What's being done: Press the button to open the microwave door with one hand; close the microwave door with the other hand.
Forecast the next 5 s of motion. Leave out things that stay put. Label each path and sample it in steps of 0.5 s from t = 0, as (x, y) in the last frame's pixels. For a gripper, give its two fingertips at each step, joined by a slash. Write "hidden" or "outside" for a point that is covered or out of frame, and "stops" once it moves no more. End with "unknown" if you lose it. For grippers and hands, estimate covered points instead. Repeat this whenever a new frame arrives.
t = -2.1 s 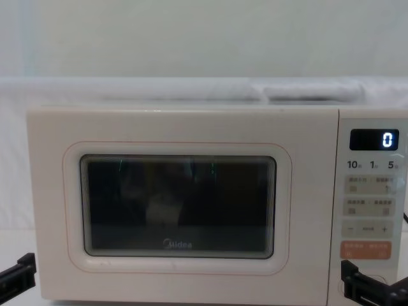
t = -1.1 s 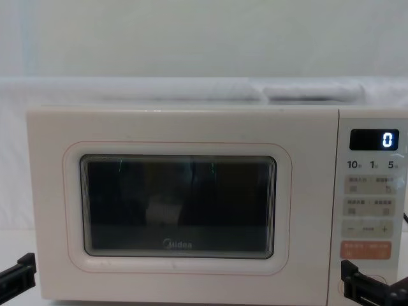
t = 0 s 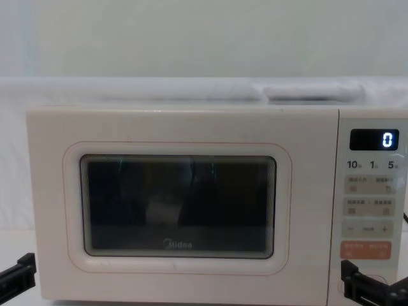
right gripper: (346, 269)/(407, 263) (356, 267)/(401, 261) (367, 265)/(393, 259) (370, 270)/(390, 266) (373, 276)/(387, 273) (375, 281)/(383, 280) (368, 288)/(375, 288) (365, 287)/(372, 286) (362, 281)/(369, 281) (363, 286)/(370, 286) (362, 287)/(369, 287)

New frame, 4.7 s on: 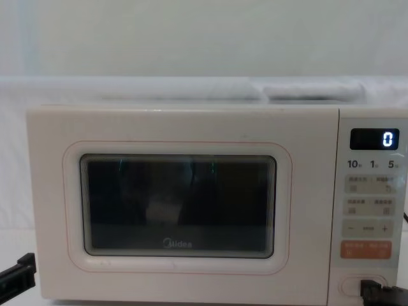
microwave door: (182, 205) (182, 205) (182, 205) (182, 205) (176, 211) (128, 215) (54, 214) (24, 214) stops
right gripper: (363, 288)/(370, 288) (361, 287)/(368, 287) (359, 285)/(366, 285) (357, 284)/(364, 283) (355, 283)/(362, 282) (359, 281)/(366, 281) (367, 280)/(374, 279) (365, 283)/(382, 276) (357, 288)/(389, 272) (348, 293)/(396, 269) (347, 293)/(398, 268)

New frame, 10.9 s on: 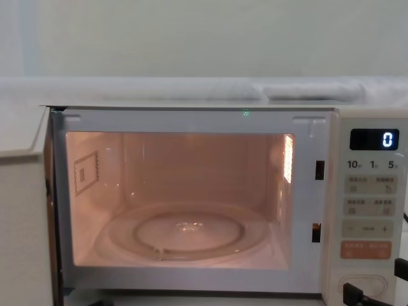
microwave door: (24, 214) (24, 214) (24, 214) (24, 214) (69, 216) (150, 218) (177, 214) (185, 211) (188, 209) stops
left gripper: outside outside outside outside outside (100, 155)/(93, 153) (156, 149)/(150, 148) (173, 143)/(166, 141) (187, 142)/(180, 140) (196, 141)/(190, 139) (199, 139)/(193, 138)

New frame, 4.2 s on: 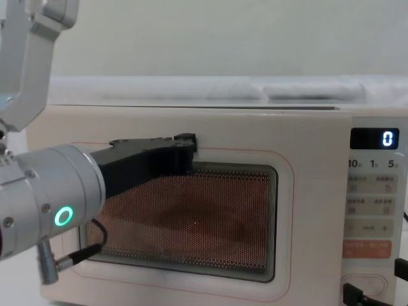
left gripper: (194, 143)/(187, 141) (198, 140)/(192, 138) (200, 138)/(194, 137) (203, 135)/(196, 134) (204, 134)/(197, 133) (202, 136)/(195, 135) (200, 136)/(193, 135) (199, 136)/(192, 135) (175, 147)/(160, 146) (151, 157)/(129, 156) (106, 187)/(64, 185)

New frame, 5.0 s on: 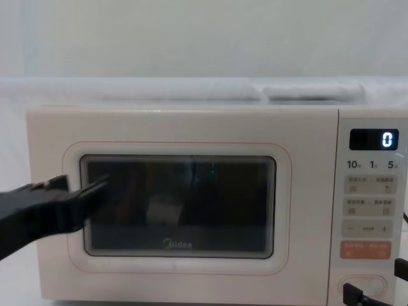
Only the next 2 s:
left gripper: (106, 187)/(64, 185) (69, 217)/(18, 218) (51, 240)/(0, 241) (45, 258)/(0, 258) (40, 273)/(0, 272)

